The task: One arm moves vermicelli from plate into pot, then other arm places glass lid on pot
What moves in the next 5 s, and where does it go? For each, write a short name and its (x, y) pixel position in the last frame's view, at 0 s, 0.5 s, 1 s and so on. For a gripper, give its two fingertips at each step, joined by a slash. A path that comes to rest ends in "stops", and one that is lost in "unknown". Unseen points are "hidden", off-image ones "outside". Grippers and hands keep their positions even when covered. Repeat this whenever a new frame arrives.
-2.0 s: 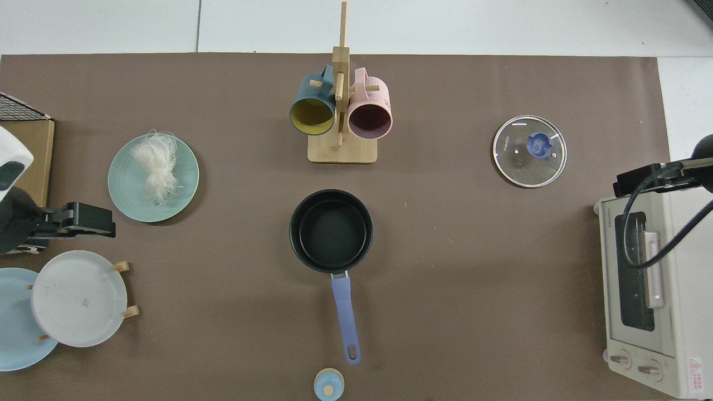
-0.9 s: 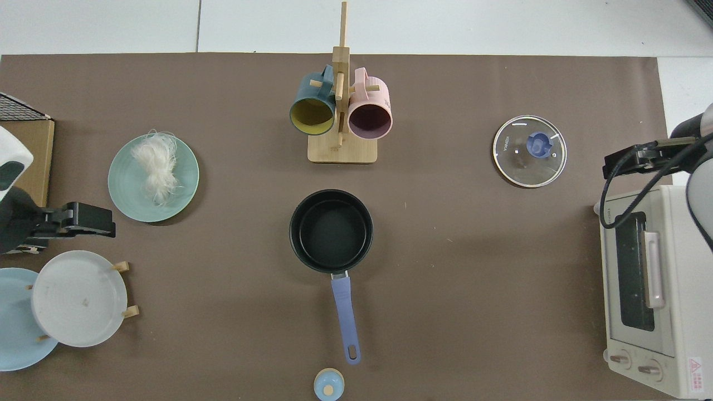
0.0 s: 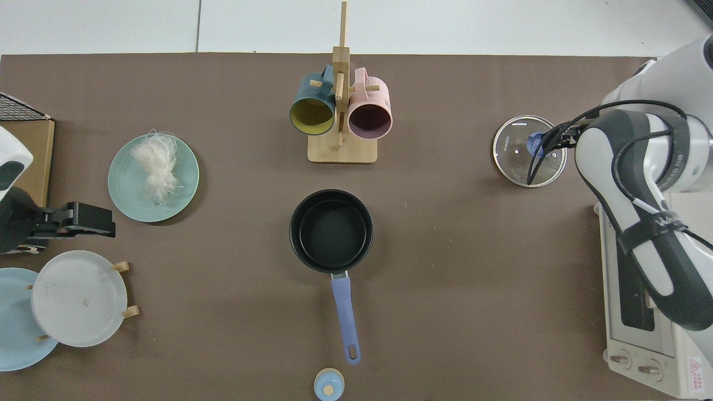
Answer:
white vermicelli bundle: (158, 167) (158, 167) (158, 167) (158, 167) (158, 167) (158, 169) (156, 170) (185, 175) (286, 208) (328, 227) (329, 232)
glass lid with blue knob: (529, 151) (529, 151) (529, 151) (529, 151) (529, 151) (527, 151) (525, 149) (525, 144) (531, 144) (545, 143) (543, 147)
robot's left gripper: (109, 231)/(46, 240) (109, 231)/(46, 240) (99, 229)/(35, 238) (123, 167)/(74, 180) (167, 158)/(127, 174) (176, 164)/(139, 179) (162, 168)/(144, 175) (192, 162)/(173, 169) (306, 192)/(287, 197) (340, 218)/(322, 223) (339, 228)/(324, 232)
robot's right gripper: (594, 146)/(550, 149) (574, 143)/(533, 145) (553, 141)/(515, 141) (555, 140)/(517, 142) (556, 146)/(518, 149) (543, 150)/(523, 152) (539, 149)/(521, 151) (541, 142)/(523, 144) (549, 141)/(530, 143) (564, 142)/(543, 145) (563, 144)/(542, 147)

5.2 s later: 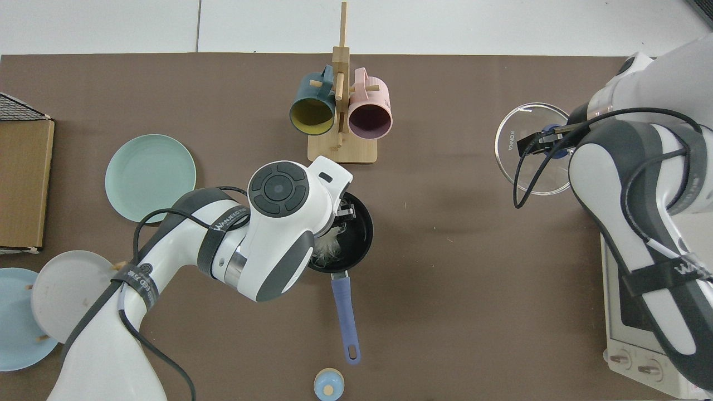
glass lid with blue knob: (538, 149) (502, 160) (426, 195) (366, 233) (342, 242) (333, 237) (332, 234) (331, 233) hidden hidden hidden
robot's left gripper: (339, 223)/(312, 229) (298, 186)/(251, 197) (176, 204)/(114, 215) (163, 218)/(100, 224) (169, 222)/(107, 228) (157, 219)/(95, 226) stops
robot's right gripper: (556, 148)/(535, 151) (536, 156)/(515, 158) (439, 191)/(417, 191) (378, 240)/(356, 238) (357, 250)/(337, 247) (345, 238)/(325, 235) (344, 236)/(325, 233) (341, 234)/(322, 230) (343, 230)/(324, 226) (346, 230)/(320, 224) (348, 231)/(304, 222)

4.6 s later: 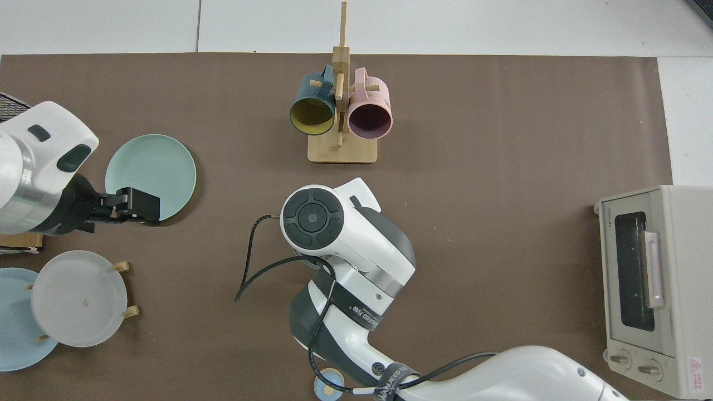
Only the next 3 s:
robot's right gripper: (349, 230)/(316, 222) (348, 232)/(304, 222) (372, 210)/(325, 200) (486, 172)/(434, 168) (614, 164)/(557, 170) (687, 166)/(628, 174) (700, 176)/(642, 182)

